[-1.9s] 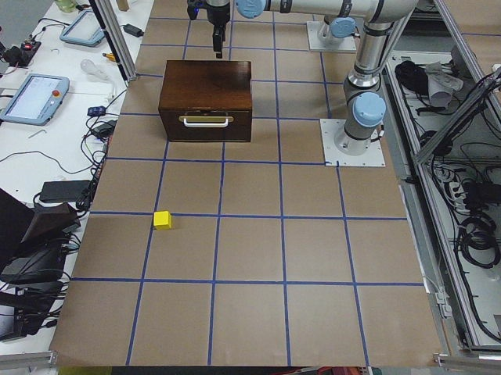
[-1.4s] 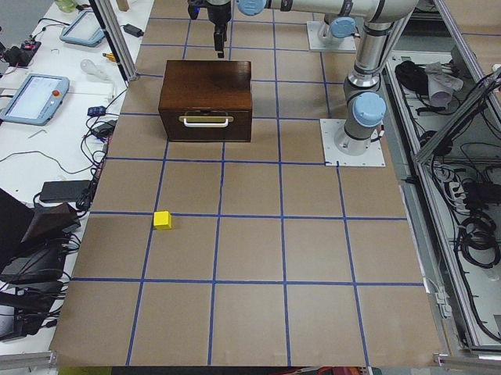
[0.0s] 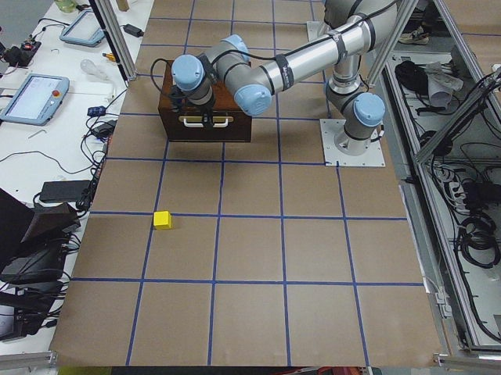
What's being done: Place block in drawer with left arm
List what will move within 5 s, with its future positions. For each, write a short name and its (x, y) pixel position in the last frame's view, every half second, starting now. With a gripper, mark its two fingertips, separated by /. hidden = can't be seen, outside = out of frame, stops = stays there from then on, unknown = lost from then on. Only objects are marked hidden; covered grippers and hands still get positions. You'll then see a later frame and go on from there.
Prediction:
wooden drawer with white handle: (206, 110) (206, 110) (206, 110) (206, 110) (206, 110) (206, 110) (206, 112) (206, 114) (206, 119) (206, 124) (206, 127)
robot's left gripper: (212, 123)/(211, 99) (212, 139)/(212, 117) (211, 142)/(212, 120) (209, 144)/(210, 122) (211, 144)/(211, 122) (210, 146)/(210, 125) (209, 151)/(210, 130) (209, 153)/(210, 132) (210, 159)/(211, 137) (211, 165)/(212, 143) (213, 170)/(213, 148)

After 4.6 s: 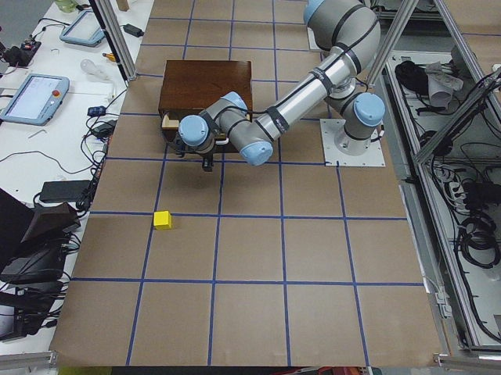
robot's left gripper: (212, 165)/(212, 143) (213, 170)/(213, 148) (214, 171)/(214, 149) (216, 175)/(215, 152) (215, 175)/(214, 153) (212, 173)/(212, 149) (207, 176)/(208, 151) (196, 192)/(204, 169) (177, 210)/(194, 192) (163, 217)/(187, 207) (150, 214)/(176, 211)

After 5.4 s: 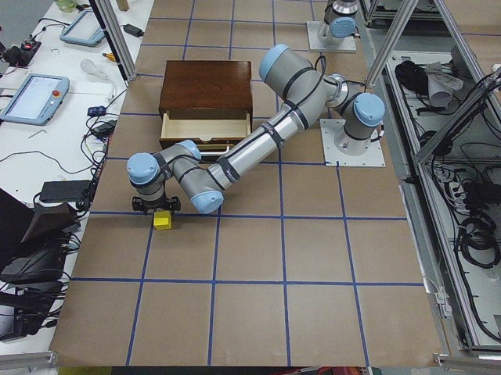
yellow block: (162, 220) (162, 220) (162, 220) (161, 220) (161, 217) (162, 207) (164, 198) (177, 168) (191, 137) (200, 120) (202, 122)
robot's left gripper: (148, 213)/(173, 213) (148, 216)/(172, 216) (150, 219)/(173, 218) (154, 219)/(170, 219) (155, 219)/(169, 219) (153, 219)/(167, 219) (157, 200)/(171, 199) (168, 153)/(183, 153) (187, 124)/(201, 124) (196, 120)/(210, 119) (198, 122)/(212, 122)

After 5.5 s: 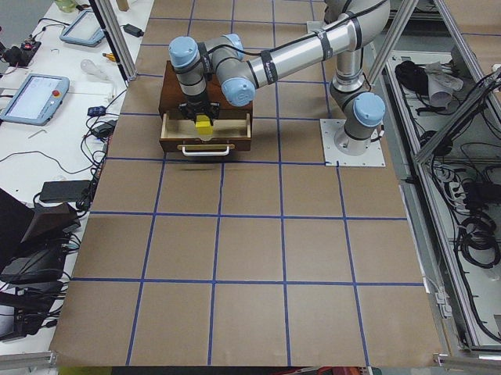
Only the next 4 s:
robot's left gripper: (199, 125)/(212, 124) (198, 127)/(212, 126) (201, 128)/(216, 128) (196, 127)/(219, 126) (196, 108)/(220, 104) (206, 72)/(228, 65) (219, 60)/(236, 48) (223, 56)/(231, 42) (223, 55)/(228, 39)

